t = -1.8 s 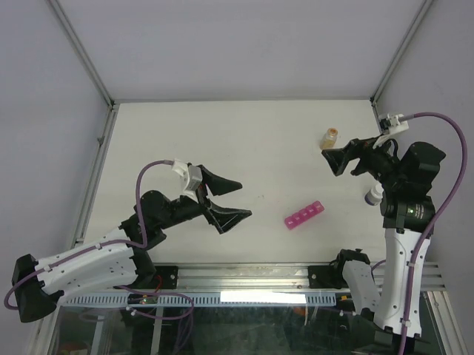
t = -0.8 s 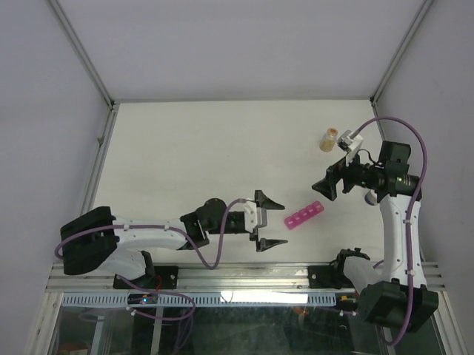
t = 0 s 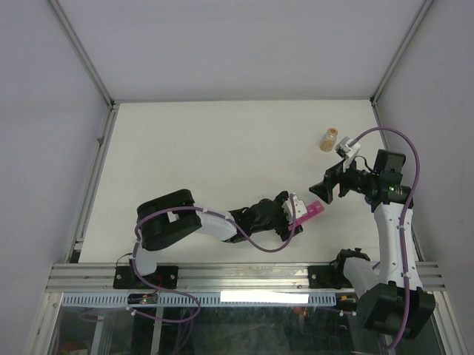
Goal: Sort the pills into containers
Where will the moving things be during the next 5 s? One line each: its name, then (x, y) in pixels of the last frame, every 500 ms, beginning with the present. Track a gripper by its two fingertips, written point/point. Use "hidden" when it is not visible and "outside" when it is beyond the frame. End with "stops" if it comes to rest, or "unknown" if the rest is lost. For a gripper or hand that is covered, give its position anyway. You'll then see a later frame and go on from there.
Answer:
pink pill organizer: (304, 214) (305, 215) (297, 224) (288, 232) (283, 231) stops
robot's left gripper: (293, 207)/(302, 228) (294, 213)/(299, 225) (286, 222)/(288, 233) (273, 232)/(275, 242) (271, 226)/(273, 236) stops
robot's right gripper: (310, 188)/(325, 171) (311, 187)/(327, 171) (311, 194)/(325, 175) (301, 234)/(297, 207) (294, 235)/(289, 214) (291, 233)/(287, 216) (290, 233)/(287, 218) (290, 234)/(287, 221) (290, 233)/(287, 223) (290, 233)/(288, 223) (290, 220)/(290, 205)

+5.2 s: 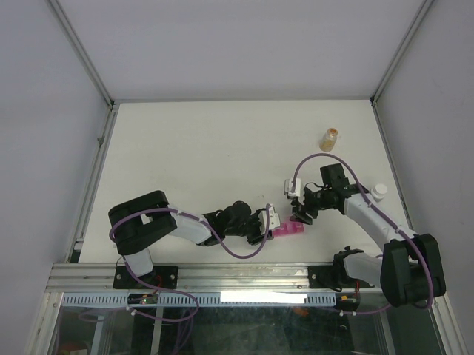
pink pill organizer: (283, 230) (283, 230) (282, 229) (276, 223) (266, 216) (261, 212) stops
robot's left gripper: (272, 227)/(273, 237) (272, 227)/(273, 237) (271, 226)/(273, 237) (265, 220)/(267, 230) (253, 214)/(257, 224) (242, 197)/(254, 217) (239, 216)/(243, 219) (241, 212)/(247, 216) (239, 213)/(244, 215) (246, 211)/(247, 212) (251, 213)/(251, 213)
robot's right gripper: (290, 219)/(291, 204) (289, 214)/(290, 205) (288, 214)/(291, 203) (296, 204)/(303, 190) (304, 200)/(312, 188) (304, 201)/(312, 189) (293, 205)/(295, 202) (285, 203)/(290, 194) (274, 205)/(277, 193) (272, 202)/(275, 190) (273, 204)/(277, 196)

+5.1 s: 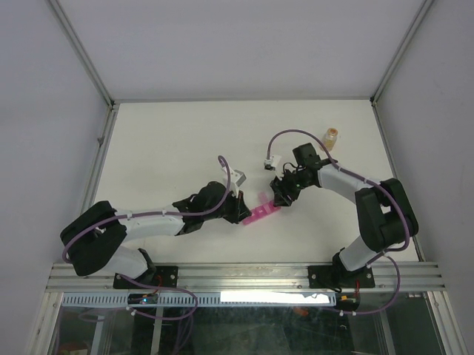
clear bottle of yellow pills: (329, 140) (329, 140) (329, 140) (329, 140) (329, 140) (329, 140) (329, 140) (329, 140) (326, 146) (313, 176) (294, 219)
robot's left gripper: (251, 213)/(251, 213) (250, 216)/(250, 216) (250, 216)/(251, 217) (240, 211)/(243, 213) (243, 196)/(254, 209) (246, 188)/(259, 209) (240, 196)/(253, 216) (240, 197)/(253, 217) (241, 200)/(253, 220) (254, 217)/(263, 244) (256, 216)/(268, 243)
robot's right gripper: (273, 205)/(277, 196) (273, 204)/(277, 197) (273, 205)/(277, 196) (273, 206)/(276, 200) (271, 217)/(273, 210) (311, 159)/(329, 145) (325, 138)/(344, 133) (322, 134)/(335, 131) (326, 136)/(334, 133) (307, 174)/(312, 166) (295, 222)/(296, 212)

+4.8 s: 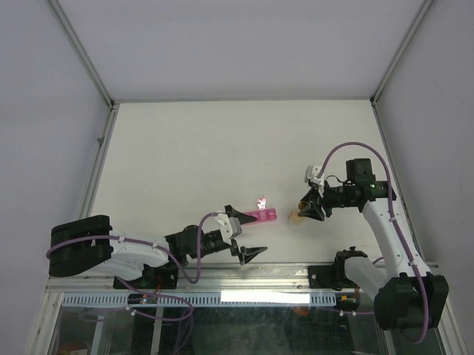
clear bottle of yellow pills: (298, 213) (286, 233) (285, 233) (285, 234) (285, 234) (285, 234) (280, 239) stops
robot's left gripper: (257, 218)/(267, 246) (256, 216)/(268, 243) (264, 222)/(275, 249) (272, 223)/(285, 248) (279, 226)/(290, 248) (286, 224)/(297, 243) (282, 232)/(288, 246) (292, 232)/(296, 245) (285, 238)/(289, 251) stops
robot's right gripper: (298, 213)/(300, 203) (287, 232)/(286, 221) (286, 236)/(285, 214) (291, 234)/(290, 212) (292, 235)/(291, 213) (293, 234)/(292, 212) (295, 239)/(292, 215) (292, 239)/(287, 212) (287, 239)/(285, 216) (285, 238)/(284, 219) (284, 239)/(283, 222)

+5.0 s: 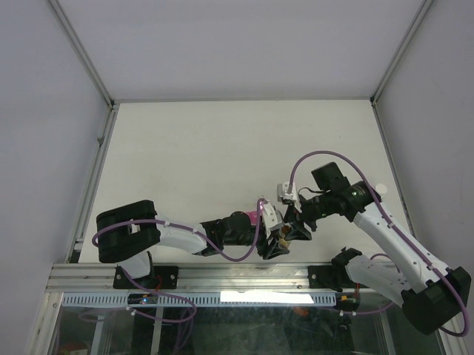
clear bottle of yellow pills: (282, 237) (283, 237) (281, 234) (278, 231) (276, 227) (276, 228) (277, 230) (277, 227) (276, 221) (272, 211) (272, 211)
robot's left gripper: (285, 237)/(289, 250) (286, 236)/(290, 249) (282, 238)/(282, 251) (279, 236)/(279, 249) (278, 227)/(280, 240) (278, 226)/(280, 239) (278, 228)/(280, 241) (282, 226)/(282, 239) (277, 221)/(279, 234) (272, 209)/(277, 221) (272, 208)/(277, 220)
robot's right gripper: (284, 239)/(283, 222) (284, 237)/(283, 226) (288, 240)/(282, 229) (288, 236)/(284, 205) (281, 233)/(280, 213) (280, 230)/(280, 217) (282, 231)/(281, 221) (287, 228)/(281, 217) (286, 226)/(281, 198) (277, 218)/(278, 195) (275, 211)/(277, 199)

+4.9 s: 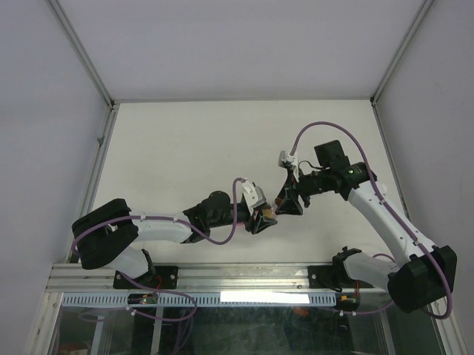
robot's left gripper: (272, 208)/(277, 220) (271, 211)/(275, 223) (272, 213)/(274, 227) (270, 216)/(273, 229) (271, 215)/(273, 228) (271, 217)/(273, 230) (273, 219)/(274, 232) (273, 219)/(274, 232) (273, 216)/(276, 229) (273, 215)/(275, 228) (276, 219)/(277, 233)
robot's right gripper: (275, 212)/(277, 199) (275, 213)/(274, 204) (277, 217)/(270, 206) (277, 220)/(270, 194) (274, 224)/(272, 208) (275, 221)/(273, 211) (279, 221)/(273, 210) (278, 224)/(273, 195) (275, 224)/(278, 204) (276, 219)/(277, 210) (280, 222)/(275, 211)

